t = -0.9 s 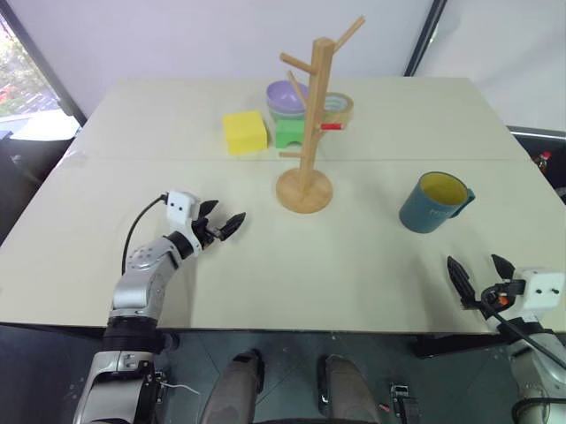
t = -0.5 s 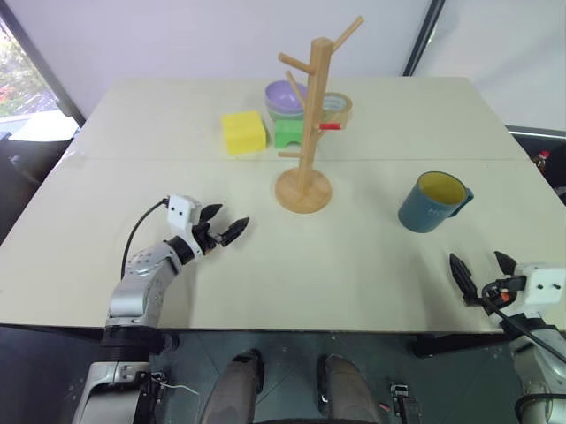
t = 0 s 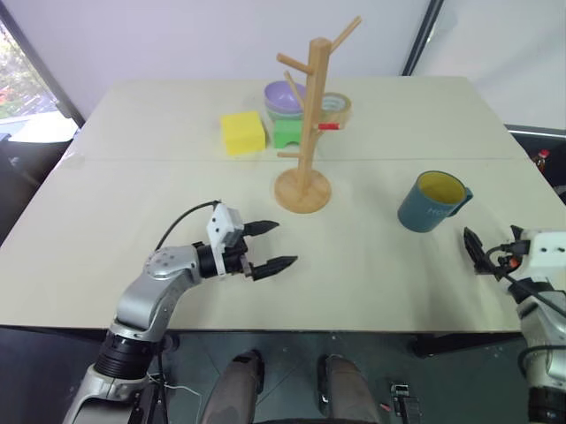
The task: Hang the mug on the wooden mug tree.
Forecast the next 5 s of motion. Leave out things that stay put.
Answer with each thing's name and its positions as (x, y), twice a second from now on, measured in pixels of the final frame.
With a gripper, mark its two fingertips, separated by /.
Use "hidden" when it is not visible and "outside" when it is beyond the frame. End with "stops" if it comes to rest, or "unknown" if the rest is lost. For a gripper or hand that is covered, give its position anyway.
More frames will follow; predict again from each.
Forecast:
teal mug with yellow interior: (434, 201) (431, 201) (422, 197) (415, 195) (411, 193) (415, 196) (411, 205) (357, 190) (335, 178) (327, 168) (319, 157)
left gripper: (279, 224)/(298, 257) (287, 227)/(305, 261) (288, 228)/(305, 264) (286, 228)/(303, 263) (284, 224)/(301, 260) (281, 222)/(299, 257) (271, 216)/(290, 250) (243, 188)/(265, 218) (237, 181)/(260, 211) (238, 179)/(261, 210) (239, 177)/(262, 209)
right gripper: (465, 227)/(511, 225) (448, 215)/(488, 208) (437, 205)/(473, 197) (430, 198)/(464, 188) (430, 192)/(449, 185) (438, 193)/(445, 188) (437, 197)/(442, 191) (382, 166)/(386, 159) (358, 150)/(362, 142) (349, 140)/(351, 133) (339, 130)/(341, 123)

